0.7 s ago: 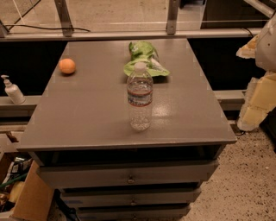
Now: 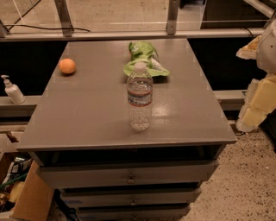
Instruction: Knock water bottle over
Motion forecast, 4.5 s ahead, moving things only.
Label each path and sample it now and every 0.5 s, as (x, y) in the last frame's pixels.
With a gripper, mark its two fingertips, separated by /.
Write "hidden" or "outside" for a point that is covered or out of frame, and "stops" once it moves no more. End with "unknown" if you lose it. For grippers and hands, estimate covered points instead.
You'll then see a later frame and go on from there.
clear plastic water bottle: (140, 98) (140, 98) (140, 98) (140, 98) (140, 98) (138, 97) (133, 94) (126, 91) (117, 88) (120, 93)
white gripper with yellow fingers: (243, 128)/(238, 54) (220, 129)/(219, 60) (196, 129)/(200, 66) (176, 121)/(182, 63) (155, 112)/(165, 59) (136, 104)/(147, 56) (119, 99)/(132, 51) (108, 95)/(121, 47) (108, 94)/(122, 47) (123, 97)/(135, 51)

